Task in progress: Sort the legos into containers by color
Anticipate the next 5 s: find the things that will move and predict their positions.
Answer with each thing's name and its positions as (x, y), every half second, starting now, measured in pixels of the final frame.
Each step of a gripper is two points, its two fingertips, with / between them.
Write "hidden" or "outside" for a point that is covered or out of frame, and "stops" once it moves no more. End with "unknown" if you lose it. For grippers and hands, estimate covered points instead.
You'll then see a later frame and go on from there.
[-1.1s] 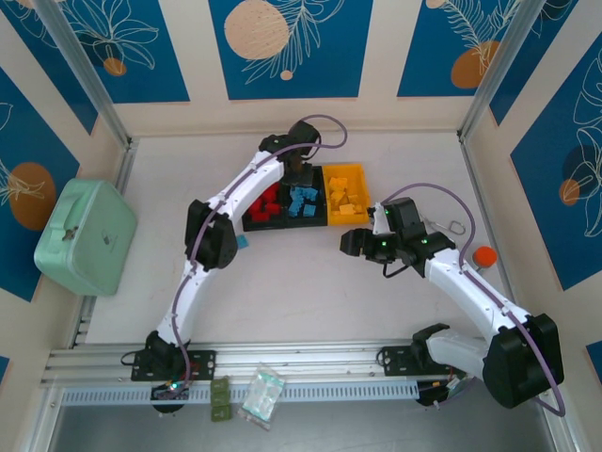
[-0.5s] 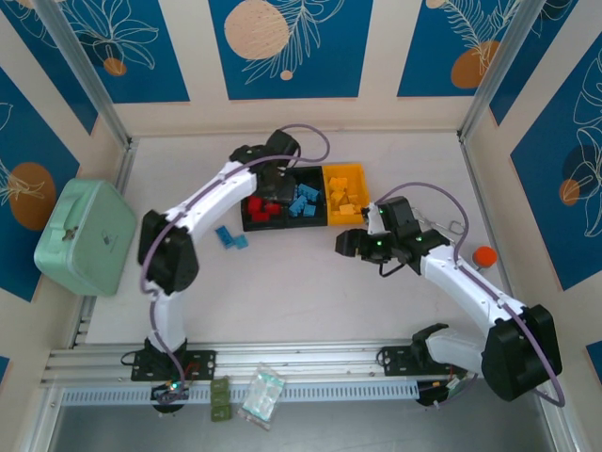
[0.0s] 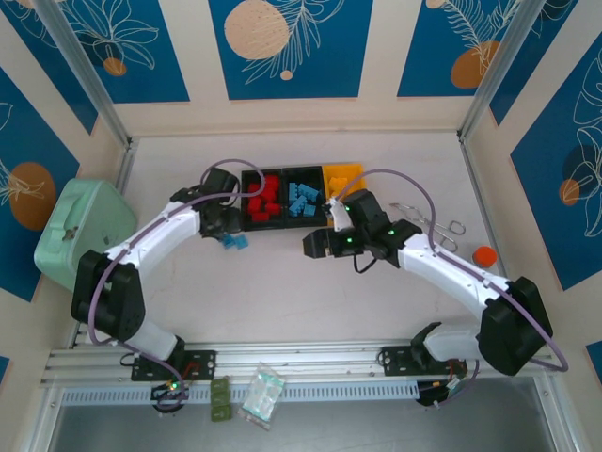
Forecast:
long blue lego brick: (225, 236) (225, 236) (225, 238) (220, 236) hidden hidden hidden hidden (310, 203) stops
robot's left gripper: (216, 229)/(235, 226) (214, 236)/(233, 230) (216, 241)/(227, 238) (219, 232)/(227, 230) (274, 196)/(282, 196) (299, 197)/(307, 197) (300, 200)/(313, 200) (269, 207)/(286, 207) (236, 246)/(257, 245) (231, 251)/(254, 248) (230, 246)/(246, 244)
robot's right gripper: (305, 248)/(324, 245) (292, 247)/(311, 243) (293, 246)/(312, 242) (298, 243)/(317, 240) (333, 234)/(352, 236) (341, 237)/(360, 240) (340, 237)/(359, 241) (323, 243)/(341, 244) (302, 248)/(320, 246) stops

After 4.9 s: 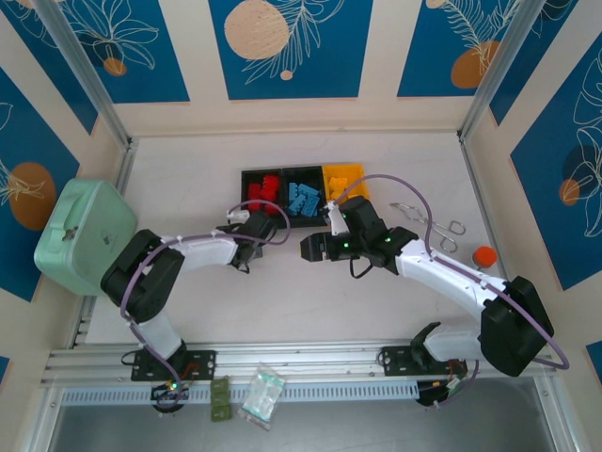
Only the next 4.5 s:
robot's left gripper: (231, 247)/(248, 245) (231, 245)/(238, 244) (234, 245)/(241, 244) (271, 209)/(279, 208) (299, 190)/(307, 190) (295, 189)/(312, 189) (268, 197)/(287, 198) (210, 220)/(243, 219) (172, 227)/(206, 224) (171, 224)/(204, 223)
robot's right gripper: (303, 250)/(321, 247) (301, 248)/(320, 246) (304, 245)/(322, 243) (322, 236)/(341, 237) (333, 239)/(352, 241) (335, 242)/(354, 245) (335, 230)/(355, 233) (341, 207)/(371, 212) (396, 205)/(429, 212) (394, 212)/(425, 217)

